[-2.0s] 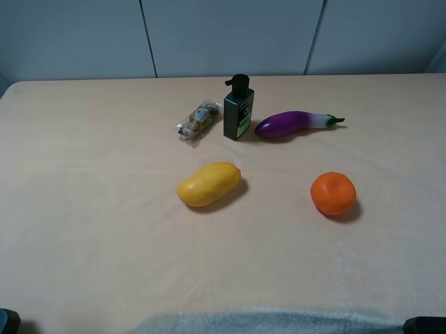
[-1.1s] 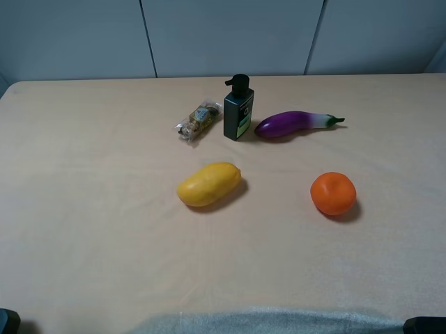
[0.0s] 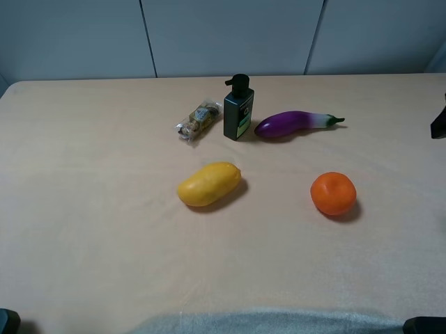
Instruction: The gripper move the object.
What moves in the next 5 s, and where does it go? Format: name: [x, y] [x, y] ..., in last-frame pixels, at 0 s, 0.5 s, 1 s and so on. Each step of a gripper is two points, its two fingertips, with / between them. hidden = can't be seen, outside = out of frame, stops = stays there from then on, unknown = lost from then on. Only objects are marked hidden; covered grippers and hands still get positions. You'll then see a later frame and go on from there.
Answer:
black robot gripper: [435, 136]/[445, 132] [391, 151]/[420, 145] [346, 165]/[394, 158] [331, 178]/[383, 170] [324, 191]/[375, 182] [317, 204]/[368, 194] [312, 203]/[363, 192] [308, 200]/[358, 189] [307, 207]/[356, 194] stops

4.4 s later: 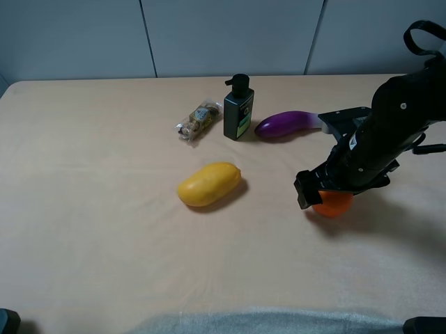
orange tangerine: [331, 196] [331, 196] [331, 196] [329, 196] [328, 196] [330, 177] [333, 153] [312, 140] [271, 160] [248, 176] [238, 185]
black robot gripper: [306, 207]/[355, 193] [306, 207]/[355, 194] [307, 210]/[354, 196] [310, 210]/[351, 196] [311, 209]/[348, 195] [312, 189]/[350, 176] [313, 166]/[353, 153] [294, 155]/[333, 137] [258, 179]/[287, 153] [238, 198]/[262, 166] [228, 209]/[252, 175]

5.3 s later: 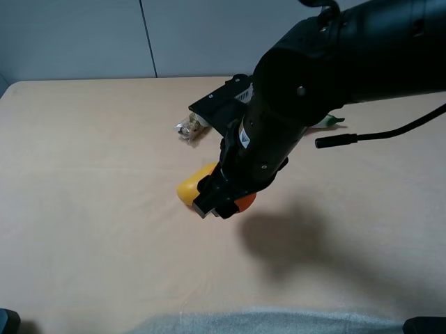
orange tangerine: [232, 190] [234, 205] [233, 212] stops
black robot gripper: [223, 214]/[246, 180] [224, 229]/[247, 195] [223, 235]/[246, 200] [222, 237]/[245, 202] [222, 239]/[245, 204] [221, 239]/[244, 204] [221, 237]/[244, 202] [220, 238]/[247, 200] [217, 240]/[249, 198] [219, 240]/[251, 197] [216, 232]/[251, 190]

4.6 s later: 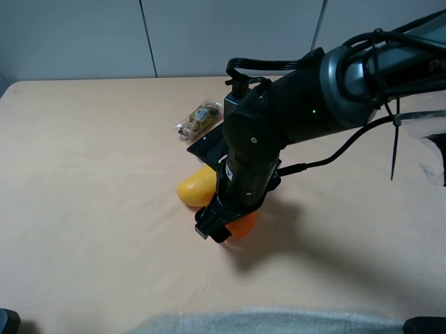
black robot gripper: [219, 239]/[251, 197] [215, 231]/[251, 188] [229, 181]/[273, 144] [298, 87]/[355, 70] [398, 29]/[429, 18] outside outside outside outside outside outside

